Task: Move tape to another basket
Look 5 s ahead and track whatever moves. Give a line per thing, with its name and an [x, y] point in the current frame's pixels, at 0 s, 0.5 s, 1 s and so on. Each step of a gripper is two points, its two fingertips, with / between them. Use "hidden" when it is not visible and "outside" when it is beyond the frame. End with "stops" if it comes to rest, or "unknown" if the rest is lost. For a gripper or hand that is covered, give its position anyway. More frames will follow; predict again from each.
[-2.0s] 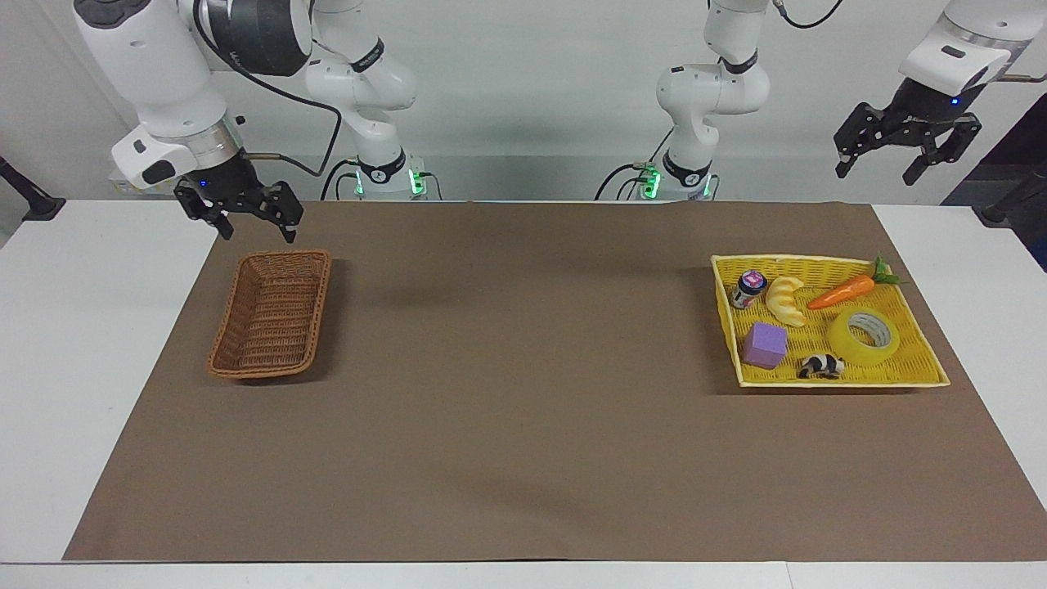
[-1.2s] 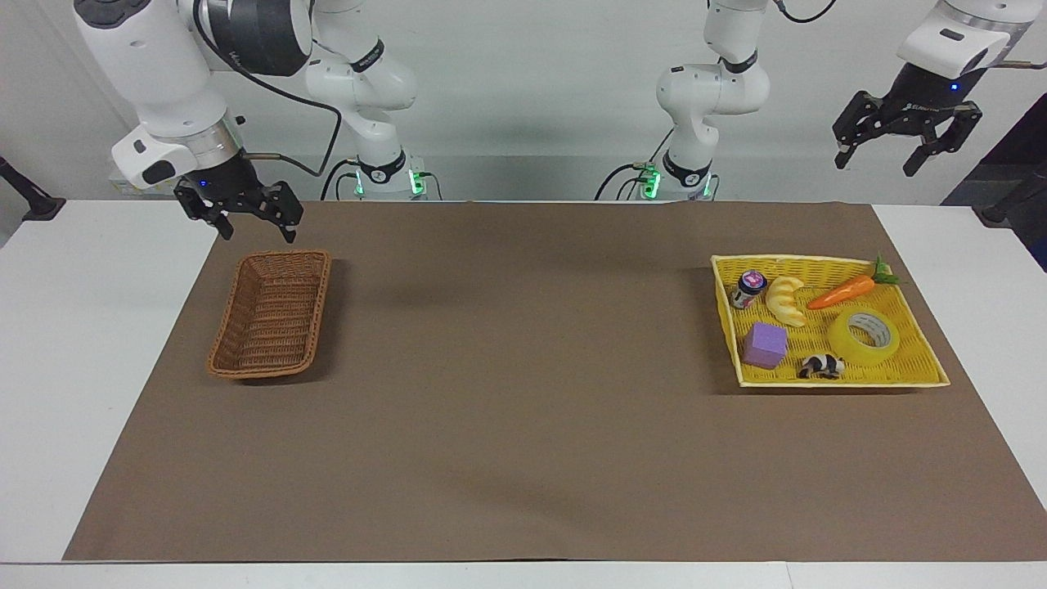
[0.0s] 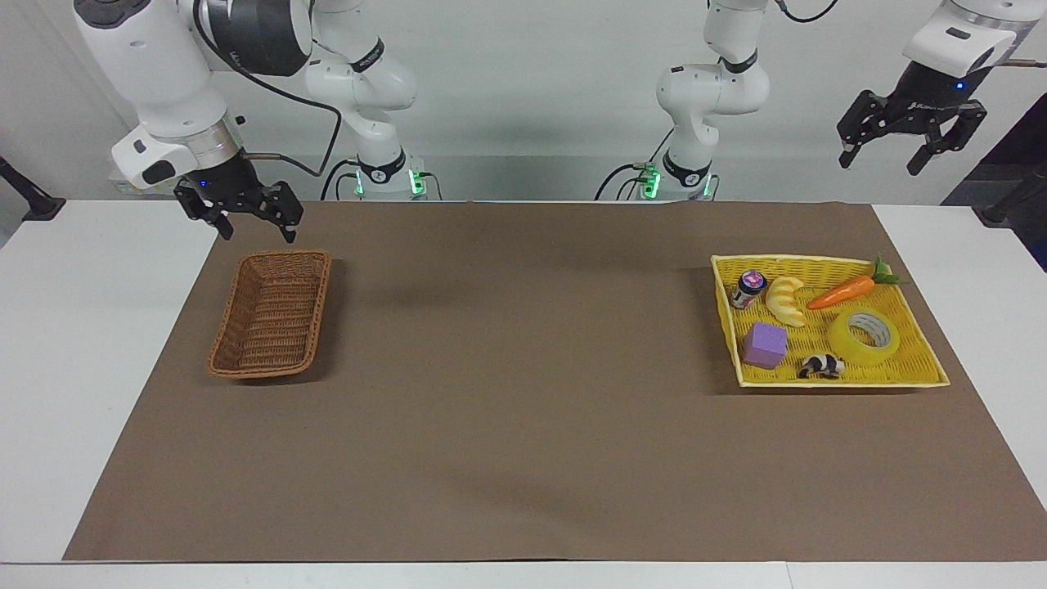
yellow tape roll: [864, 337] [864, 337] [864, 337] [864, 337] [864, 337] [864, 337] [864, 337] [862, 335] [863, 333] [843, 308] [741, 324]
robot's left gripper: [847, 165]/[911, 171] [853, 165]/[917, 171] [900, 193]/[962, 195] [932, 256]/[993, 260] [919, 309]/[971, 317] [890, 334]/[930, 341] [877, 340]/[908, 345] [872, 342]/[891, 345] [892, 337]/[903, 339] [860, 319]/[872, 321] [761, 330]/[772, 332]
robot's right gripper: [230, 234]/[288, 238] [230, 234]/[288, 238] [230, 234]/[288, 238] [231, 234]/[289, 238] [229, 235]/[287, 239] [243, 243]/[299, 247] [277, 256]/[328, 255] [331, 283]/[378, 277] [381, 312]/[425, 306] [403, 314]/[446, 305] [438, 338]/[478, 329]

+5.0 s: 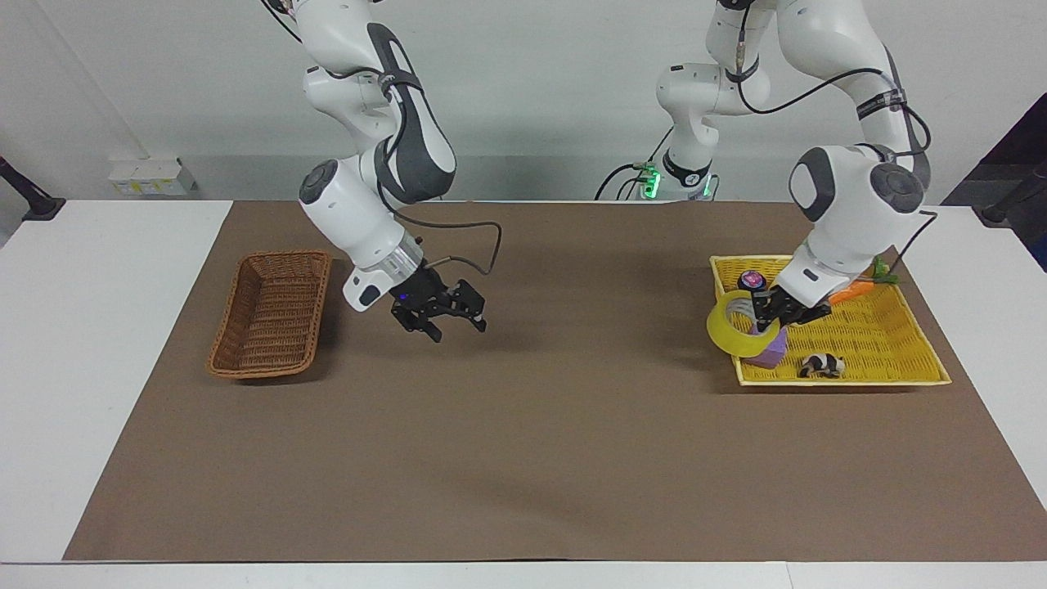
yellow tape roll: [743, 324] [651, 315] [597, 302] [587, 300] [546, 303] [546, 308] [546, 309] [545, 330] [544, 330] [529, 325] [480, 313]
robot's left gripper: [762, 330]/[773, 332] [657, 325]/[667, 325] [608, 306]/[619, 307] [566, 306]/[575, 306] [560, 312]/[570, 313] [559, 314]/[569, 314] [559, 320]/[575, 321] [559, 324]/[601, 327] [609, 307]/[652, 312] [710, 288]/[761, 289] [799, 234]/[858, 239]
robot's right gripper: [437, 338]/[478, 329] [476, 345]/[514, 331] [509, 336]/[541, 319] [521, 331]/[553, 314] [533, 329]/[555, 316] [532, 329]/[554, 317] [532, 330]/[553, 319] [536, 328]/[553, 319] [533, 329]/[551, 320] [507, 330]/[525, 321] [472, 309]/[495, 301]

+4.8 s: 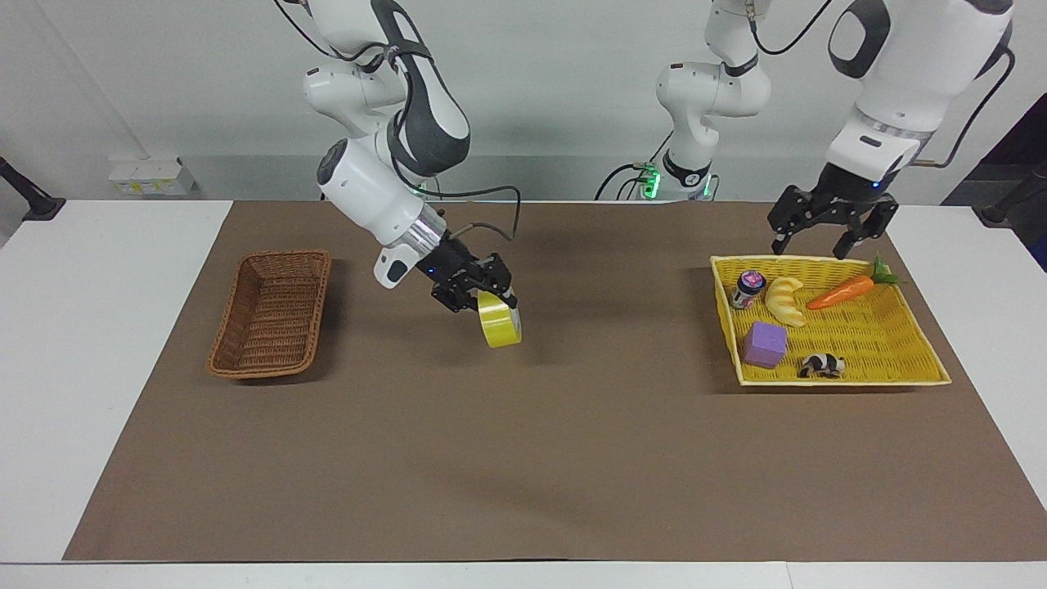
yellow tape roll: [499, 317] [438, 303] [390, 297] [330, 286] [286, 286] [275, 294] stops
robot's left gripper: [775, 255]/[832, 259] [830, 205]/[894, 211] [837, 195]/[902, 200] stops
robot's right gripper: [491, 316]/[513, 307] [419, 298]/[444, 292] [350, 288]/[376, 289] [290, 279]/[313, 285] [266, 290]/[288, 295] [242, 285]/[284, 293] [232, 286]/[285, 289] [243, 253]/[301, 257] [237, 220]/[297, 222] stops

